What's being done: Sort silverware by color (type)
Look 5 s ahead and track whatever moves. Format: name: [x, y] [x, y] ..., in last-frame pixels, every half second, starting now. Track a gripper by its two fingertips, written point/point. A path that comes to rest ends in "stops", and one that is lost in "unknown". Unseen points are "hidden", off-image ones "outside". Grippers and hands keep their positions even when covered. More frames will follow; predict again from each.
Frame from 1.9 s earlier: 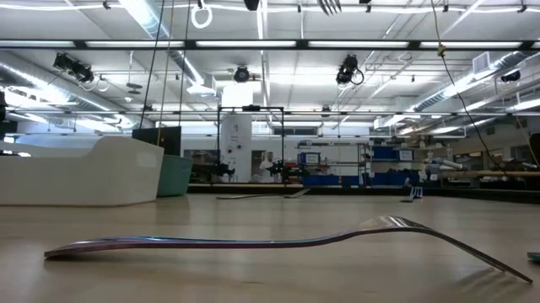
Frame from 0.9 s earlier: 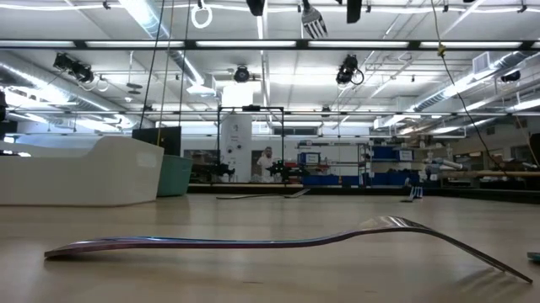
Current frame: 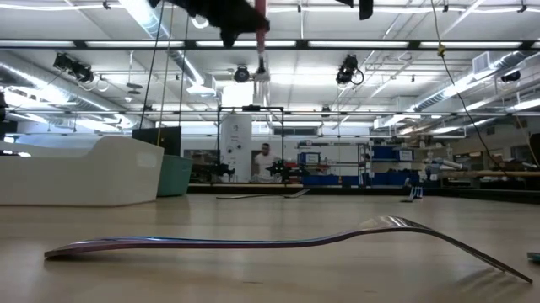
red-handled fork: [262, 42] [201, 97] [178, 115] [156, 133] hidden hidden hidden hidden hidden hidden hidden
robot's left gripper: [268, 27]/[268, 25] [213, 86]/[213, 85] [158, 115]/[158, 116] [156, 138]/[156, 139] [156, 139]/[155, 141] [162, 125]/[161, 126] [198, 94]/[196, 89] [227, 49]/[221, 33] [261, 120]/[249, 97] [323, 129]/[326, 111] [329, 199]/[339, 196]
robot's right gripper: outside outside outside/[307, 2] outside/[307, 3] outside/[307, 4] outside/[307, 4] outside/[307, 4] outside/[314, 6] outside outside outside

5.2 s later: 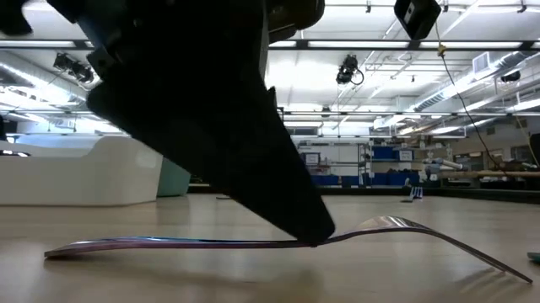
iridescent metal fork: [288, 244] [285, 242] [224, 171] [159, 96] [100, 38] [81, 97] [77, 126] hidden hidden hidden hidden
robot's left gripper: [321, 220]/[330, 221] [316, 283]/[329, 299] [316, 267]/[317, 269] [219, 84]/[219, 84] [139, 50]/[138, 49] [95, 107]/[94, 107] [104, 138]/[103, 138] [121, 138]/[119, 136] [143, 119]/[142, 116] [223, 83]/[224, 79] [267, 133]/[271, 131]
robot's right gripper: outside outside outside outside outside outside outside outside outside outside outside/[323, 3]

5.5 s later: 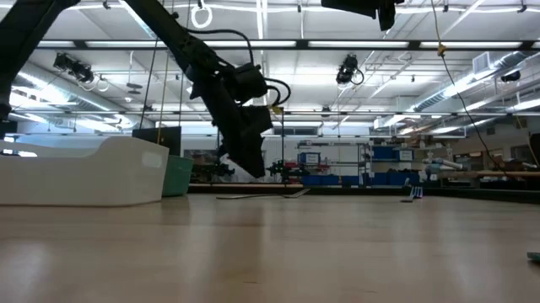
dark metal fork: [263, 195] [263, 195] [260, 195] [256, 195] [245, 156] [189, 73] hidden hidden hidden hidden hidden
robot's left gripper: [260, 175]/[264, 174] [259, 192]/[263, 191] [255, 201]/[259, 202] [254, 206]/[254, 206] [248, 161]/[248, 161] [198, 84]/[198, 84] outside outside outside outside outside
robot's right gripper: outside/[323, 4] outside/[323, 4] outside/[323, 4] outside/[323, 4] outside/[323, 4] outside/[325, 1] outside/[325, 1] outside outside outside outside

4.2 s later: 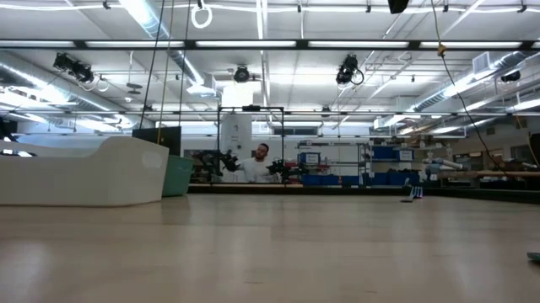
robot's left gripper: outside outside outside outside outside [225, 42]/[222, 32] [235, 54]/[235, 47] [236, 55]/[235, 47] [237, 54]/[237, 47] [239, 53]/[238, 46] [235, 56]/[233, 50]
robot's right gripper: outside outside outside outside outside [478, 45]/[479, 70] outside outside outside outside outside

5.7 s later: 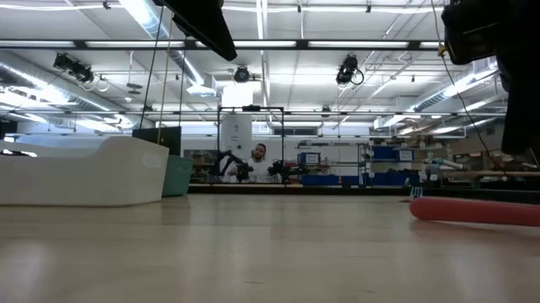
red-handled fork: [496, 212] [498, 212] [498, 212] [494, 212] [463, 144] [424, 40] hidden hidden hidden hidden hidden
robot's left gripper: [234, 57]/[233, 50] [234, 57]/[233, 50] [234, 57]/[233, 50] [236, 56]/[235, 49] [237, 57]/[235, 50] [281, 12]/outside outside outside outside outside outside
robot's right gripper: [511, 152]/[511, 152] [519, 142]/[520, 151] [509, 182]/[513, 192] [536, 245]/[538, 247] [492, 197]/[491, 199] outside outside outside outside outside outside

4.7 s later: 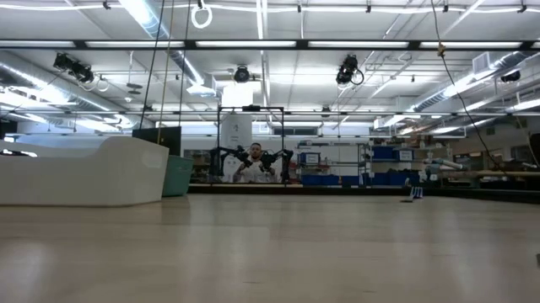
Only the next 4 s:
red-handled fork: hidden hidden [207, 59] [156, 96] [151, 120] [154, 137] hidden hidden hidden
robot's left gripper: outside outside [221, 37]/[221, 36] [169, 82]/[170, 83] [163, 117]/[163, 118] [161, 138]/[162, 139] [155, 136]/[156, 138] [171, 124]/[173, 124] [251, 77]/[253, 71]

